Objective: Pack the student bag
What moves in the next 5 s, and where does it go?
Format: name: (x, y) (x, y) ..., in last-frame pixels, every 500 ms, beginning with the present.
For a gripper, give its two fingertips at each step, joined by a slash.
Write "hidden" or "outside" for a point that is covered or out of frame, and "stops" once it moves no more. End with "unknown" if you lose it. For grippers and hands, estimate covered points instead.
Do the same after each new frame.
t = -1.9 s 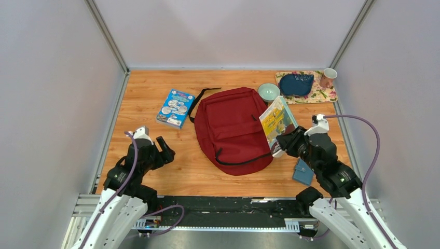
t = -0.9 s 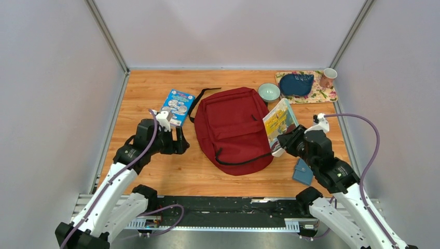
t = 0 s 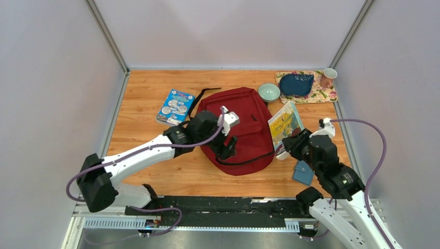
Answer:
yellow picture book: (287, 130) (290, 133) (294, 136) (293, 139) (291, 143) (284, 149) (266, 153) (252, 146) (242, 137) (235, 129) (234, 127)
robot's left gripper: (225, 141)/(235, 153) (244, 146)/(252, 160) (250, 153)/(255, 162) (253, 158)/(253, 158) (250, 140)/(250, 140) (242, 123)/(242, 123) (242, 122)/(242, 122) (246, 125)/(246, 125) (245, 126)/(245, 126) (244, 126)/(244, 126) (241, 128)/(241, 128)
robot's right gripper: (284, 140)/(287, 142) (291, 145)/(294, 147) (291, 146)/(295, 148) (291, 146)/(295, 148) (294, 149)/(297, 151) (283, 159)/(286, 162) (268, 161)/(270, 164) (254, 151)/(255, 153) (245, 138)/(246, 141) (230, 127)/(231, 130) (233, 124)/(234, 136)

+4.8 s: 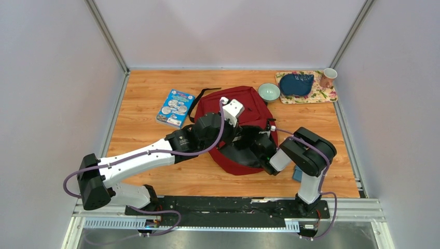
robot's left gripper: (242, 128)/(242, 128) (240, 130)/(240, 130) (240, 130)/(240, 130) (240, 132)/(240, 132) (239, 133)/(239, 133) (239, 139)/(239, 139) (234, 146)/(245, 157) (192, 140)/(209, 146) (161, 129)/(179, 127) (149, 116)/(166, 113) (154, 117)/(169, 114)
robot's right gripper: (232, 123)/(232, 133) (235, 134)/(238, 146) (239, 139)/(243, 145) (230, 131)/(232, 133) (238, 133)/(243, 140) (269, 141)/(274, 147) (286, 142)/(294, 150) (274, 142)/(287, 149) (263, 140)/(277, 144) (270, 142)/(283, 145) (265, 142)/(281, 145)

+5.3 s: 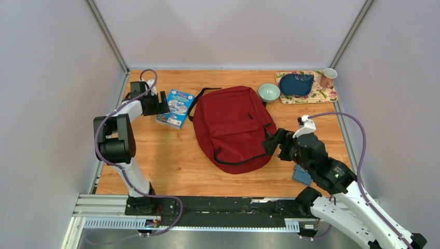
blue picture book: (176, 109) (178, 110) (179, 119) (180, 140) (181, 146) stops
robot's left gripper: (156, 113)/(169, 111) (166, 119)/(167, 119) (167, 130)/(167, 130) (169, 152)/(169, 152) (162, 162)/(172, 158) (162, 156)/(173, 151) (164, 159)/(174, 155) (169, 158)/(175, 155) (173, 156)/(173, 156) (175, 151)/(175, 151) (175, 148)/(175, 148)
robot's right gripper: (263, 143)/(279, 146) (259, 143)/(276, 146) (258, 145)/(274, 147) (240, 147)/(253, 149) (205, 150)/(218, 149) (186, 148)/(197, 147) stops

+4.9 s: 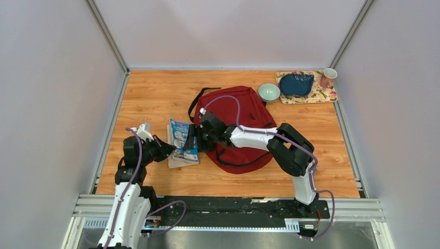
blue picture book: (184, 144) (182, 147) (181, 147) (182, 147) (182, 147) (183, 147) (184, 146) (184, 146) (187, 140) (192, 130) (198, 119)
robot's left gripper: (175, 147)/(175, 147) (167, 157)/(178, 151) (166, 161)/(178, 155) (168, 160)/(180, 154) (168, 160)/(179, 154) (170, 160)/(181, 154) (174, 158)/(178, 156) (179, 154)/(179, 154) (174, 142)/(174, 142) (184, 133)/(185, 133) (187, 131)/(187, 131)
robot's right gripper: (184, 149)/(197, 150) (183, 151)/(196, 152) (180, 149)/(193, 151) (178, 148)/(191, 150) (186, 144)/(201, 145) (184, 148)/(197, 150) (186, 148)/(198, 149) (186, 148)/(198, 149) (185, 144)/(199, 145) (201, 133)/(211, 133) (206, 129)/(215, 129)

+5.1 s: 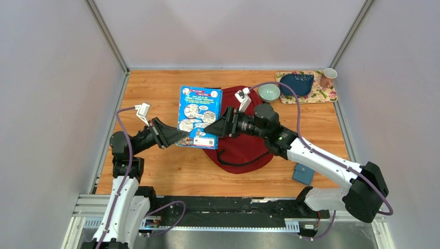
blue picture book: (199, 118) (208, 127) (213, 134) (209, 140) (206, 144) (204, 143) (195, 131) (194, 129) (196, 129) (198, 129) (231, 127)
robot's left gripper: (188, 132)/(188, 132) (194, 137)/(197, 139) (192, 131)/(196, 134) (195, 126)/(195, 129) (198, 131)/(198, 133) (197, 131)/(197, 131) (182, 127)/(183, 125) (179, 123)/(178, 122) (179, 125)/(179, 124) (180, 126)/(179, 124) (184, 131)/(192, 129)
robot's right gripper: (205, 129)/(214, 128) (207, 130)/(209, 130) (209, 134)/(210, 134) (206, 144)/(207, 143) (203, 149)/(204, 148) (207, 141)/(216, 138) (227, 146)/(236, 149) (212, 144)/(219, 149) (203, 135)/(207, 140) (203, 136)/(204, 137) (241, 128)/(243, 129)

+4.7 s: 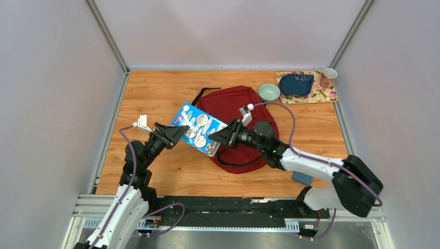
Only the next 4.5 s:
blue picture book: (199, 129) (252, 126) (300, 124) (306, 130) (308, 132) (307, 133) (300, 139) (284, 152) (261, 153) (247, 144)
robot's left gripper: (185, 129)/(188, 125) (188, 136)/(197, 135) (236, 145)/(246, 156) (250, 152)/(257, 163) (253, 156)/(257, 161) (255, 159)/(255, 159) (245, 125)/(245, 125) stops
robot's right gripper: (210, 135)/(211, 136) (265, 129)/(267, 130) (299, 137)/(302, 139) (307, 144)/(310, 146) (306, 145)/(309, 147) (305, 146)/(308, 147) (301, 148)/(304, 150) (289, 165)/(291, 167) (264, 163)/(266, 165) (249, 149)/(250, 151)

